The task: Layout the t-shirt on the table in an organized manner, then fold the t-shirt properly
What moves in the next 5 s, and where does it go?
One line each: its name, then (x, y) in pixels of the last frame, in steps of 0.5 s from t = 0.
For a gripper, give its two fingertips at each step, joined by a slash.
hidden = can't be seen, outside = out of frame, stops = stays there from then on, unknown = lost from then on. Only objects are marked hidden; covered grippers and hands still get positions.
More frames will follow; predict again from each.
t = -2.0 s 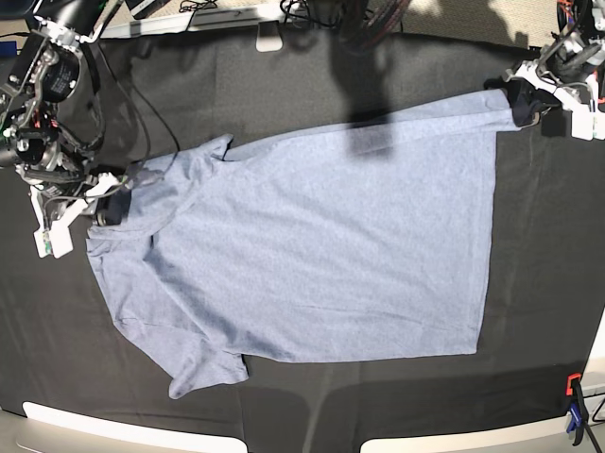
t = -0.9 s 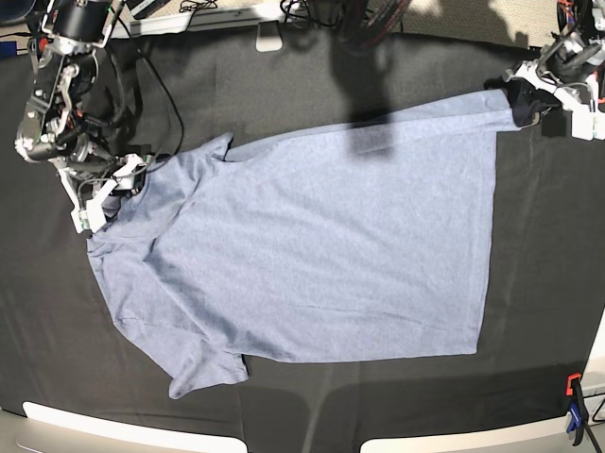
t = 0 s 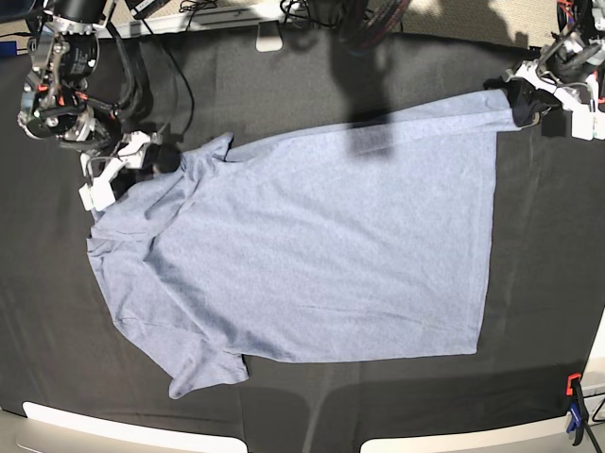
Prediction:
blue t-shirt: (303, 243) (303, 243) (303, 243) (301, 236) (297, 226) (298, 205) (299, 208) (298, 226) (296, 242) (293, 250) (293, 254)
robot's left gripper: (522, 124)/(521, 124) (522, 124)/(521, 124) (522, 124)/(521, 124) (522, 124)/(521, 124) (517, 107)/(516, 107) (553, 95)/(553, 95) (553, 89)/(552, 89) (572, 141)/(572, 141) (559, 170)/(559, 170) (510, 197)/(510, 197) (526, 205)/(526, 205)
robot's right gripper: (174, 169)/(158, 169) (168, 164)/(154, 163) (172, 172)/(156, 171) (174, 180)/(166, 180) (140, 105)/(138, 105) (161, 33)/(159, 34) (186, 18)/(183, 19) (150, 122)/(147, 123) (161, 178)/(158, 179) (165, 211)/(163, 212) (139, 217)/(137, 218)

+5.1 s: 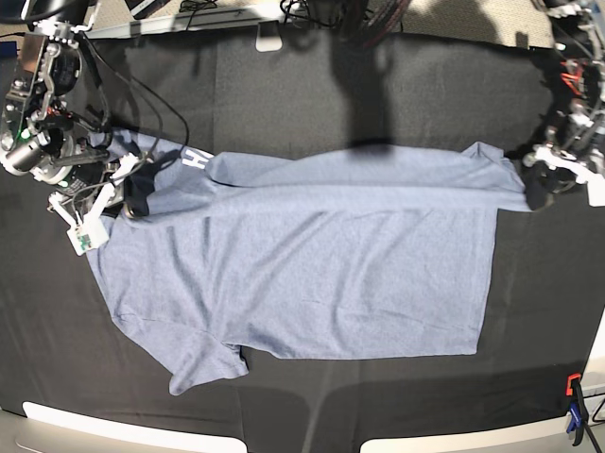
blue t-shirt: (293, 254) (293, 253) (291, 252) (291, 252) (293, 250) (295, 248) (295, 248) (295, 248) (295, 248) (297, 229) (298, 197)
robot's left gripper: (533, 206)/(533, 206) (527, 194)/(527, 194) (534, 169)/(522, 169) (506, 161)/(491, 162) (503, 156)/(503, 156) (523, 160)/(522, 160) (523, 162)/(522, 162) (523, 162)/(522, 162) (523, 161)/(522, 161) (527, 151)/(527, 152) (537, 102)/(536, 103)
robot's right gripper: (141, 217)/(139, 218) (151, 179)/(140, 184) (132, 196)/(113, 201) (130, 155)/(111, 161) (129, 138)/(110, 144) (150, 110)/(130, 111) (121, 121)/(101, 118) (100, 127)/(81, 124) (122, 151)/(105, 148) (105, 134)/(103, 133) (75, 78)/(74, 78)

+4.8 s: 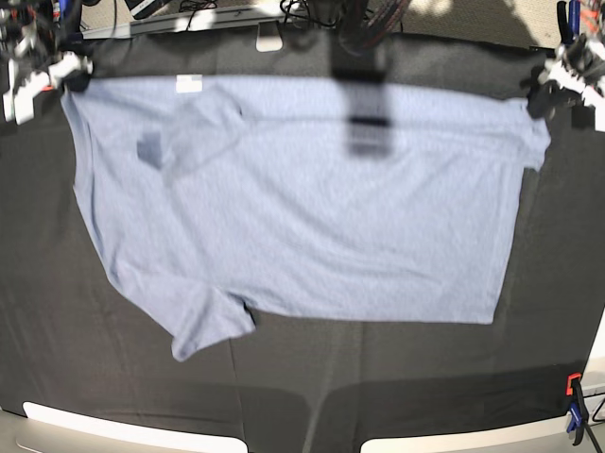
blue t-shirt: (298, 201) (297, 191) stops
robot's left gripper: (538, 113)/(538, 113) (536, 96)/(536, 96) (563, 101)/(552, 101) (589, 174)/(577, 175) (525, 276)/(510, 276) (515, 307)/(502, 311) (492, 292)/(478, 295) (481, 283)/(480, 283) (481, 281)/(481, 281) (481, 281)/(481, 281) (477, 290)/(476, 291)
robot's right gripper: (77, 88)/(75, 88) (76, 72)/(75, 72) (72, 74)/(58, 72) (50, 143)/(37, 142) (118, 240)/(101, 242) (125, 266)/(108, 267) (125, 265)/(109, 266) (148, 304)/(125, 308) (133, 301)/(110, 298) (141, 274)/(123, 271) (140, 295)/(139, 295)

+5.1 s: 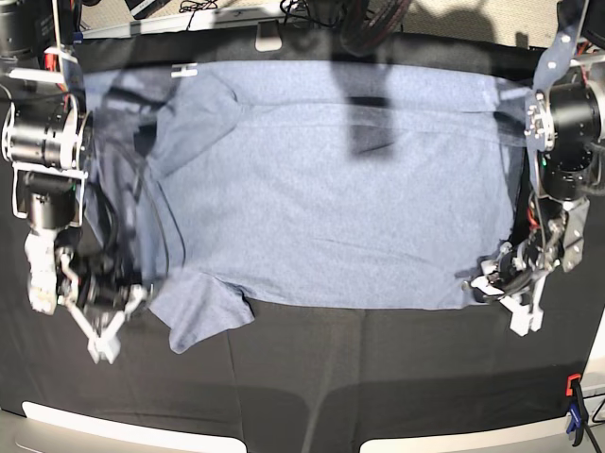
blue t-shirt: (301, 188) (300, 189) (299, 180) (298, 162) (296, 144) (294, 139) stops
robot's left gripper: (478, 296)/(477, 296) (486, 301)/(486, 301) (514, 282)/(513, 282) (539, 231)/(538, 231) (529, 181)/(529, 181) (525, 158)/(524, 158) (535, 161)/(517, 162) stops
robot's right gripper: (140, 308)/(139, 308) (127, 283)/(126, 283) (95, 271)/(94, 271) (100, 222)/(99, 222) (89, 177)/(88, 177) (105, 139)/(88, 140) (99, 227)/(78, 226) (152, 241)/(131, 242) (167, 228)/(151, 231) (173, 242)/(172, 242) (205, 142)/(204, 143)

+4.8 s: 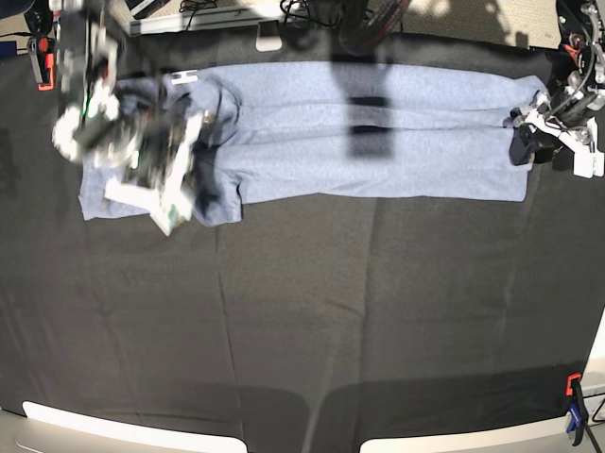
blue t-shirt: (295, 137) (296, 136) (297, 136) (297, 136) (311, 136) (329, 135) (318, 136) (292, 138) (277, 136) stops
robot's left gripper: (535, 161)/(517, 162) (535, 161)/(517, 162) (535, 161)/(517, 162) (537, 154)/(518, 155) (508, 132)/(493, 132) (527, 144)/(525, 144) (536, 168)/(534, 168) (384, 159)/(381, 158) (308, 147)/(295, 140) (333, 196)/(307, 184) (430, 208)/(405, 203)
robot's right gripper: (196, 190)/(195, 191) (210, 118)/(209, 119) (256, 98)/(242, 114) (157, 169)/(138, 179) (144, 174)/(125, 183) (144, 182)/(125, 191) (136, 185)/(117, 194) (136, 189)/(117, 198) (136, 189)/(117, 198) (86, 182)/(52, 190) (83, 147)/(61, 146)

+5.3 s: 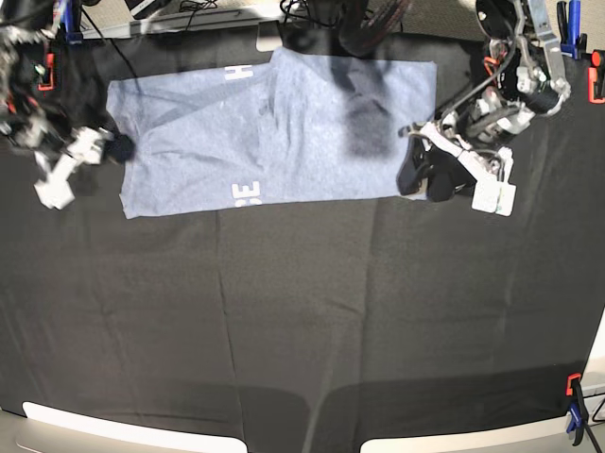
blue t-shirt: (274, 134) (275, 134) (275, 135) (320, 136) (340, 135) (360, 135) (380, 134) (380, 134) (380, 134) (381, 134) (386, 134)
robot's left gripper: (428, 195)/(403, 188) (428, 191)/(403, 184) (433, 177)/(407, 170) (449, 174)/(424, 166) (502, 168)/(479, 160) (549, 151)/(527, 146) (548, 149)/(526, 144) (539, 152)/(519, 147) (457, 141)/(438, 131) (423, 138)/(410, 129) (480, 102)/(480, 102)
robot's right gripper: (129, 159)/(107, 160) (168, 155)/(153, 158) (151, 173)/(150, 173) (256, 201)/(254, 202) (403, 184)/(401, 186) (444, 176)/(442, 177) (518, 131)/(502, 157) (451, 216)/(429, 244) (262, 251)/(234, 263) (232, 240)/(206, 249) (239, 243)/(213, 252)

